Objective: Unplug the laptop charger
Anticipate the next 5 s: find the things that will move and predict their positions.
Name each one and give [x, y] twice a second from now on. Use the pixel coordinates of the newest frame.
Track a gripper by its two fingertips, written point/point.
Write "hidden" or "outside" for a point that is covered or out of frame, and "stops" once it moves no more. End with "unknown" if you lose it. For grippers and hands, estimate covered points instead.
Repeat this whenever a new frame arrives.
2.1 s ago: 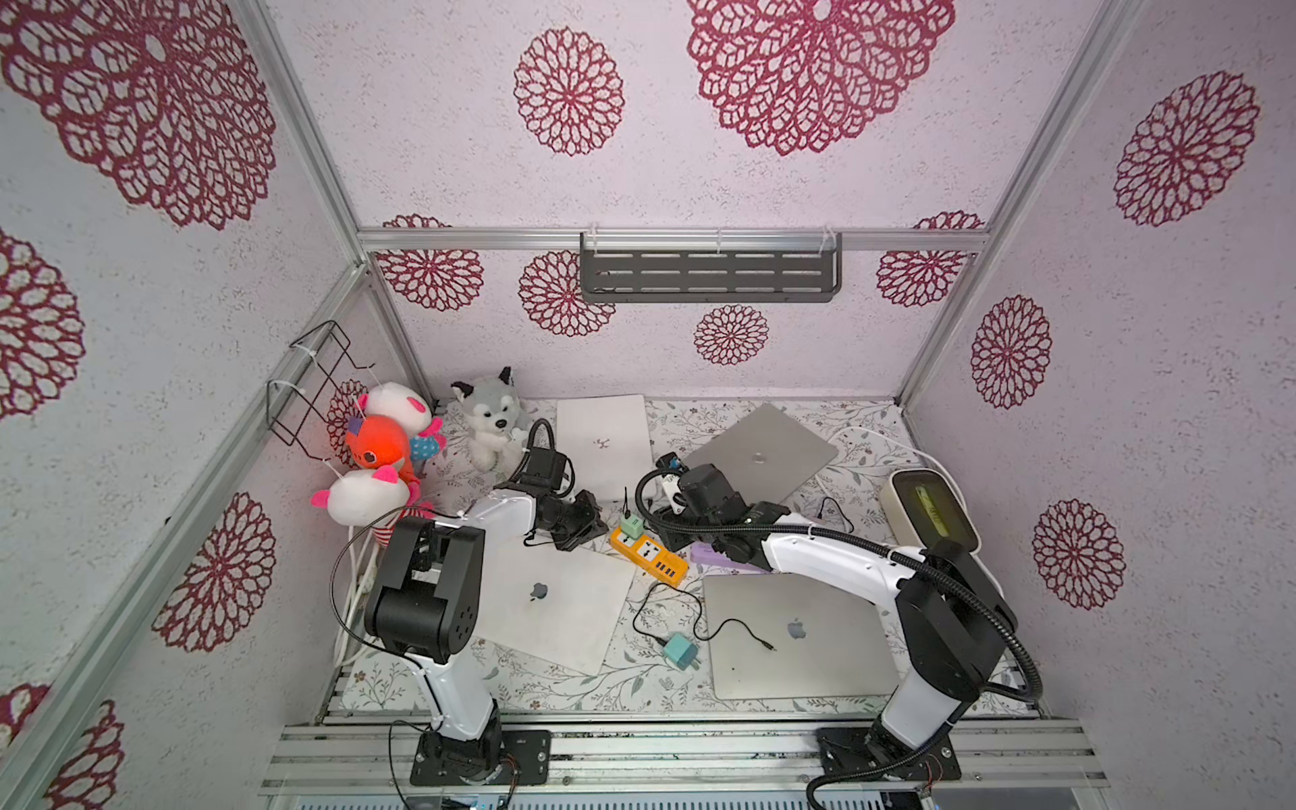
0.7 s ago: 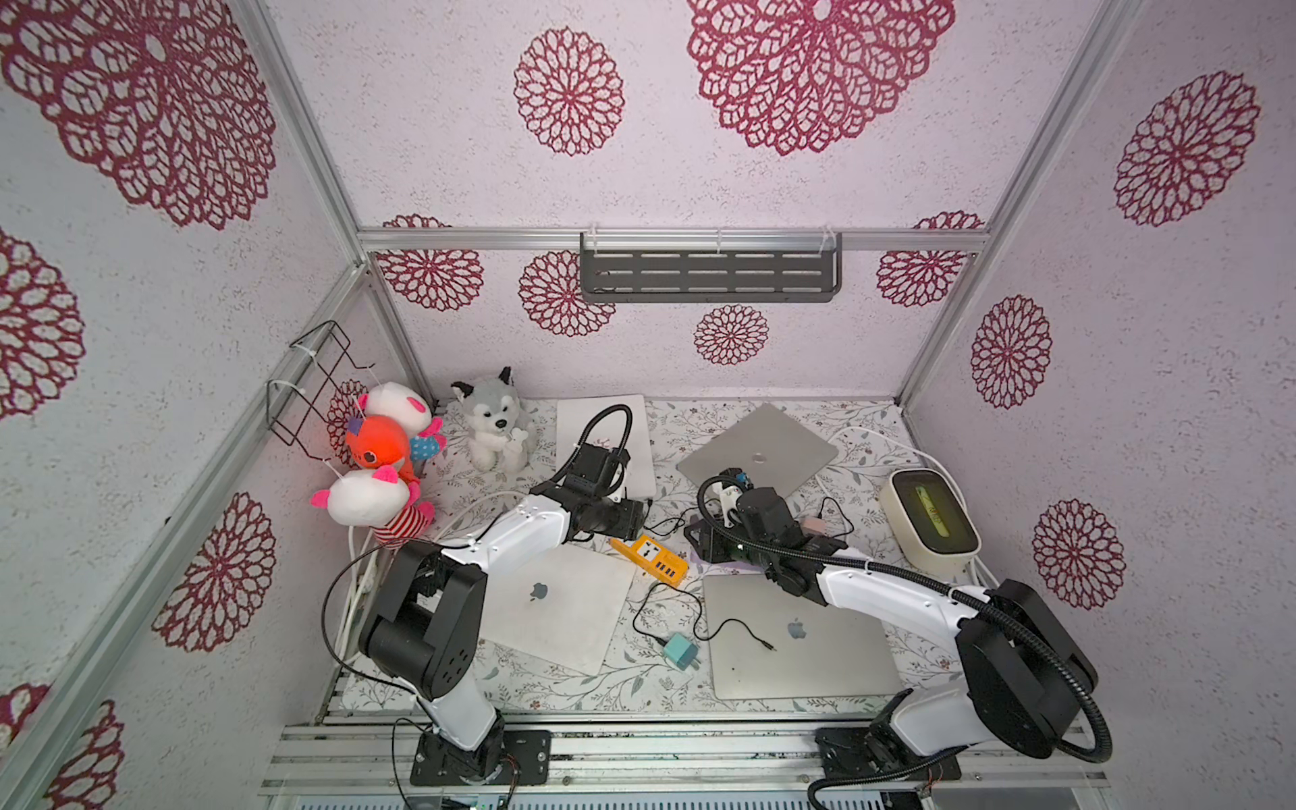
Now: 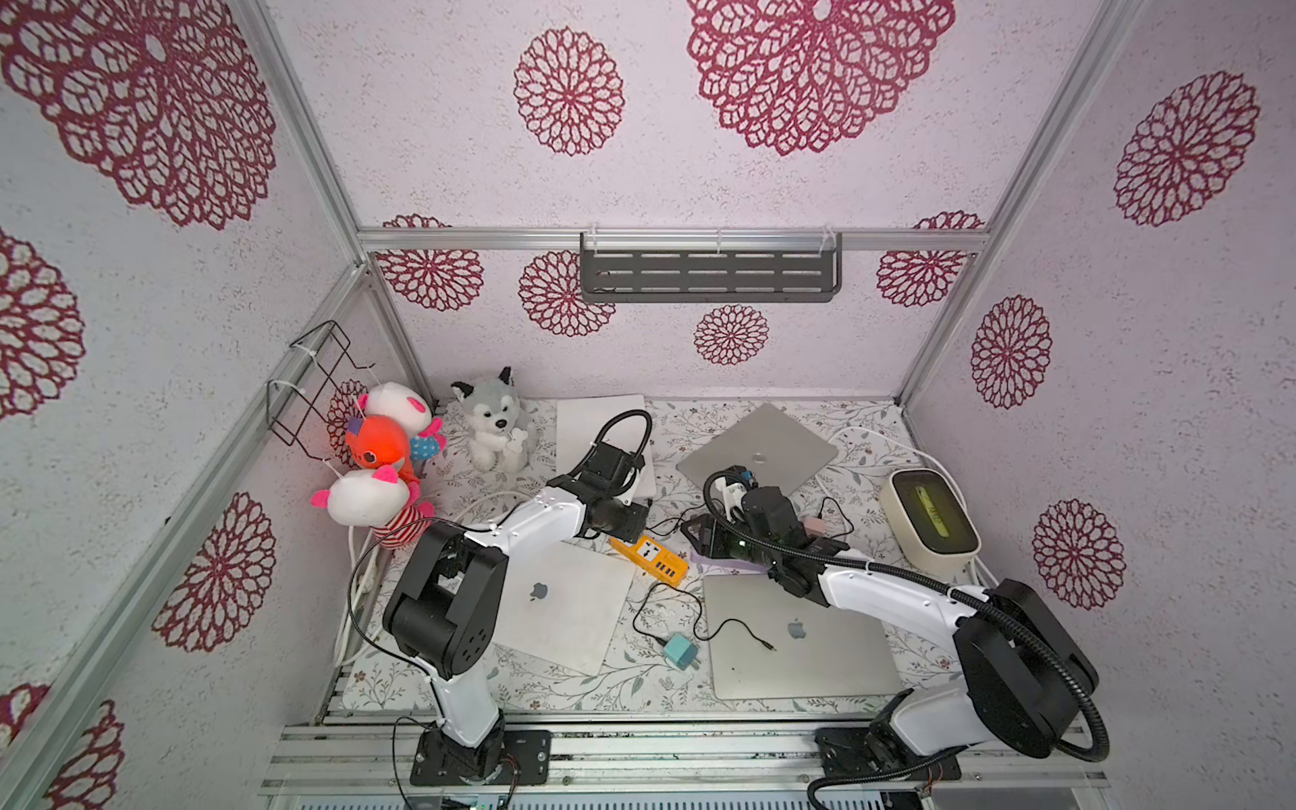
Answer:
robot's right gripper: [682, 526]/[699, 527] [682, 526]/[697, 529] [677, 554]/[678, 554] [661, 553]/[662, 553] stops

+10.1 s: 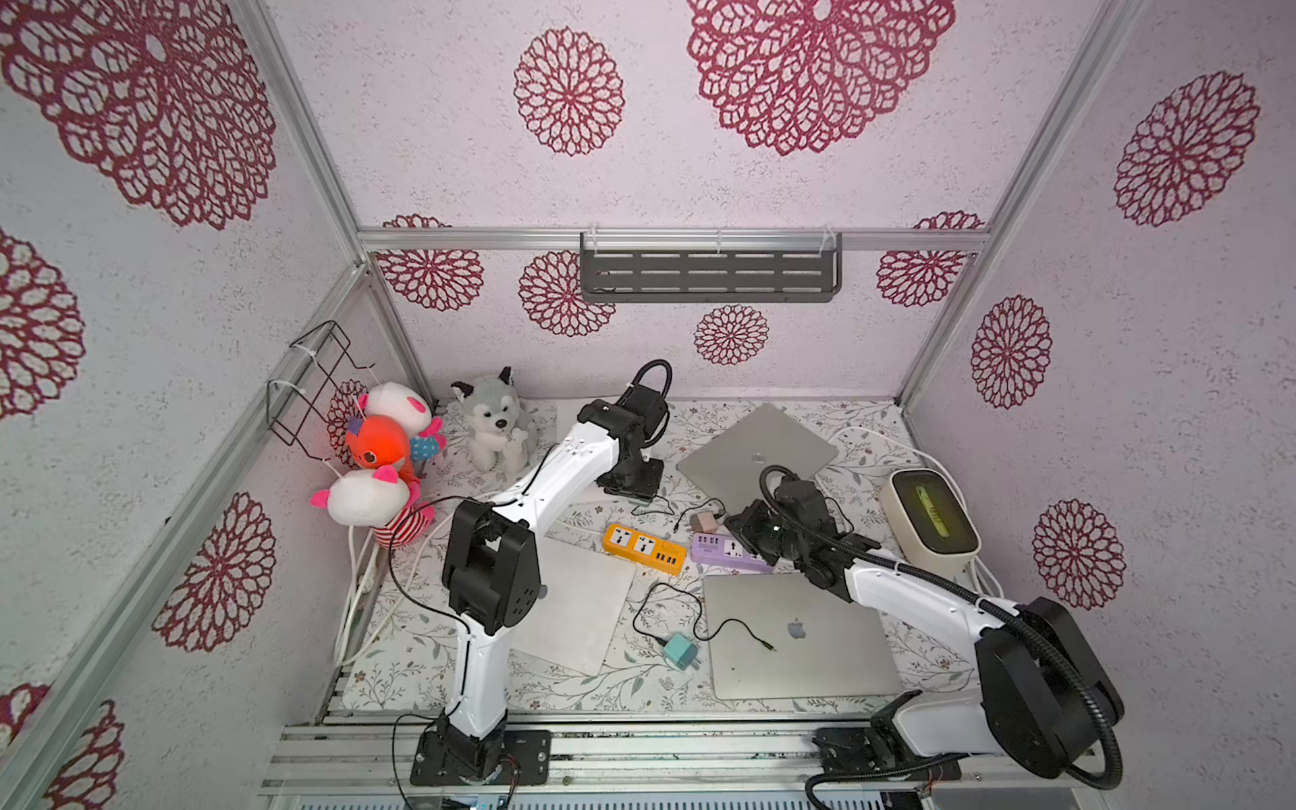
robot's left gripper: [628, 493]/[649, 496] [673, 484]/[694, 490] [677, 486]/[698, 492] [651, 487]/[671, 492] [648, 497]/[666, 502] [639, 498]/[657, 503] [640, 502]/[657, 508] [639, 507]/[656, 513] stops
robot's right gripper: [725, 521]/[726, 523] [766, 520]/[768, 522] [783, 521]/[785, 523] stops

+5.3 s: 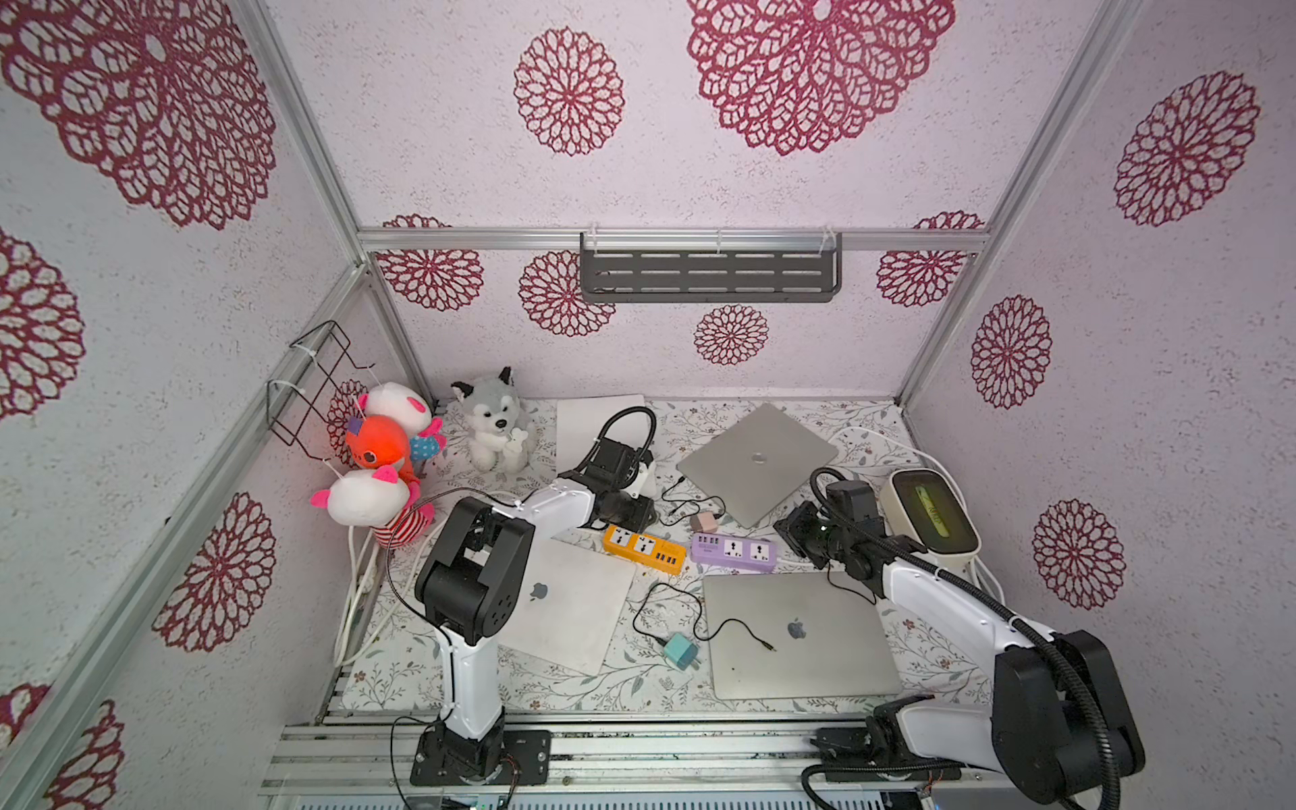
robot's left gripper: [636, 513]/[652, 518] [640, 508]/[656, 514] [639, 509]/[655, 514] [634, 515]/[655, 522] [630, 511]/[653, 519] [617, 496]/[642, 503] [514, 483]/[562, 480] [465, 512]/[520, 504] [460, 536]/[513, 527] [459, 517]/[512, 510] [443, 501]/[495, 488]
robot's right gripper: [776, 524]/[778, 527] [776, 524]/[778, 527] [776, 524]/[778, 527] [776, 524]/[778, 527] [777, 523]/[780, 526] [787, 525]/[793, 531] [809, 500]/[848, 529] [847, 516]/[901, 533] [848, 534]/[904, 545] [840, 525]/[895, 533] [840, 526]/[893, 533]

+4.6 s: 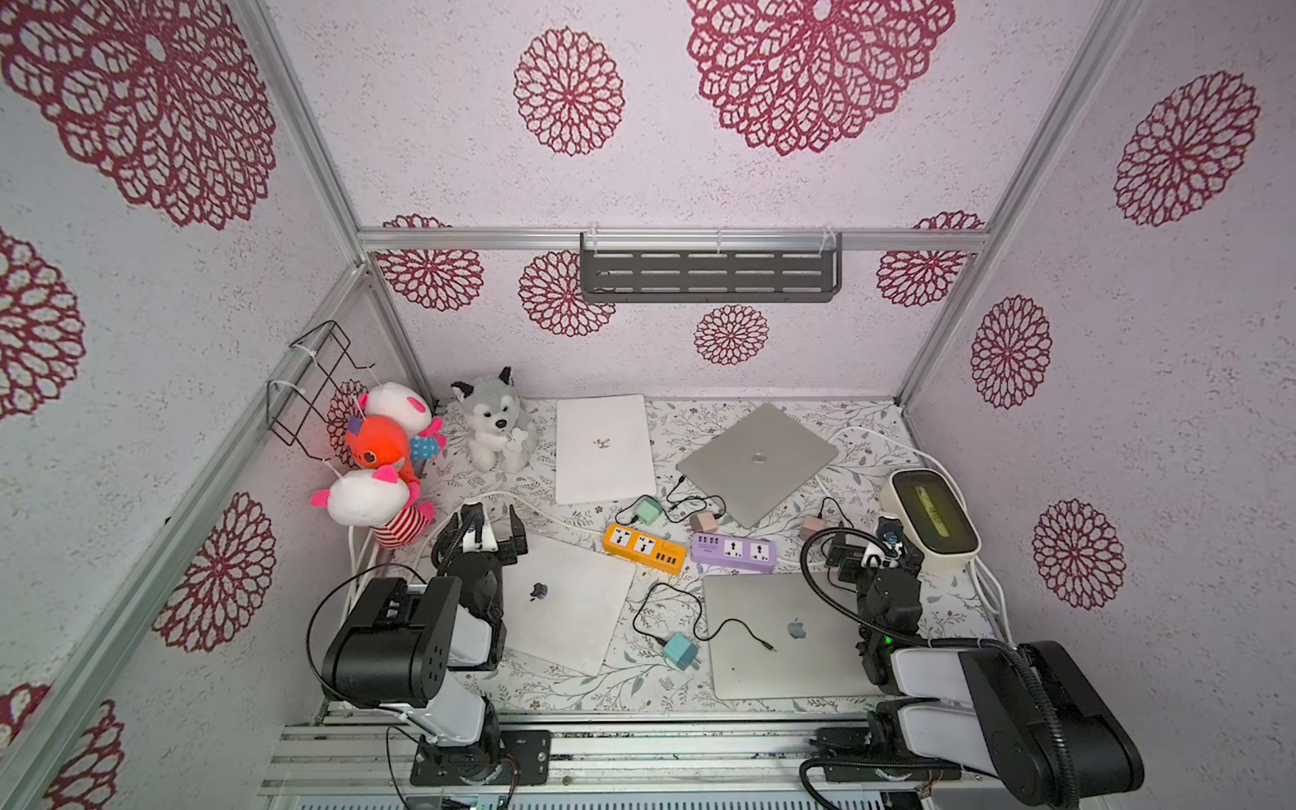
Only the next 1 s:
robot's left gripper: [457, 516]/[509, 509] [433, 495]/[483, 478] [429, 509]/[478, 490]

